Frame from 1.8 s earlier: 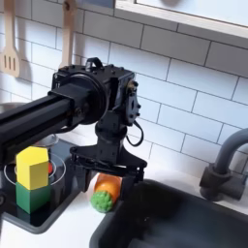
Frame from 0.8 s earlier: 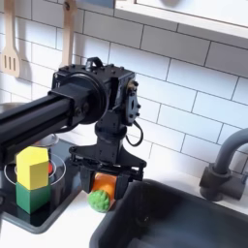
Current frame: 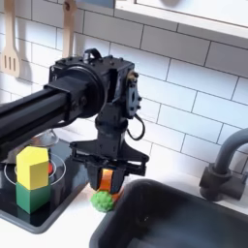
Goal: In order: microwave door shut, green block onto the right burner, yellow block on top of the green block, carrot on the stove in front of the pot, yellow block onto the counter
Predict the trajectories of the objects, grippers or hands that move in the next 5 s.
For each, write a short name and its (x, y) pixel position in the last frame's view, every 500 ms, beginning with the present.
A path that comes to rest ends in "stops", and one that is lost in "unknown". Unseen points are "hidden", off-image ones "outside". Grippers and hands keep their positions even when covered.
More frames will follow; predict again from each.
orange toy carrot: (106, 189) (106, 187) (106, 186) (106, 185) (107, 186) (106, 186) (99, 186) (100, 186) (105, 181) (104, 184) (98, 192)
gripper: (108, 181) (110, 181) (111, 177) (113, 172) (113, 175) (111, 180) (104, 183) (102, 184) (106, 183) (110, 178) (103, 189)

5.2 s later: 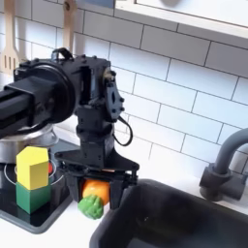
orange toy carrot: (95, 196) (76, 209) (36, 212) (12, 203) (9, 200) (1, 180) hidden hidden hidden hidden hidden
gripper: (100, 192) (91, 204) (49, 207) (17, 198) (19, 195) outside outside outside outside outside outside

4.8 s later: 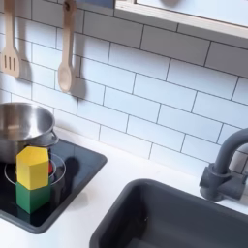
gripper: outside outside outside outside outside outside outside (6, 125) (16, 133) (22, 137) (27, 138)

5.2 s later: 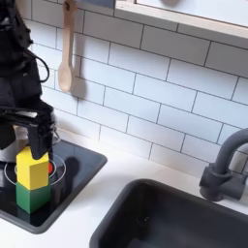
yellow block: (33, 168) (33, 168) (33, 168) (33, 168) (36, 179) (48, 196) (60, 214) (69, 229) stops
green block: (33, 194) (33, 194) (33, 194) (33, 194) (28, 191) (28, 191) stops
gripper: (28, 139) (26, 141) (27, 143) (27, 145) (33, 154) (33, 154) (33, 157) (20, 160) (15, 168) (14, 175) (16, 183)

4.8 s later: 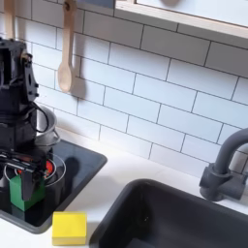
green block: (27, 190) (26, 189) (26, 187) (29, 184) (33, 182) (31, 183) (31, 183) (31, 183) (35, 180) (39, 178) (42, 179)
gripper: (14, 180) (15, 187) (17, 189) (21, 184) (25, 182) (25, 182) (27, 184) (32, 183) (34, 181) (41, 180) (44, 180)

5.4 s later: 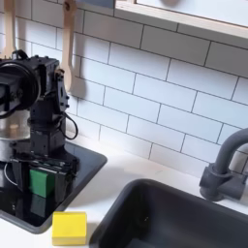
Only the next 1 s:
gripper: (46, 182) (50, 170) (38, 152)

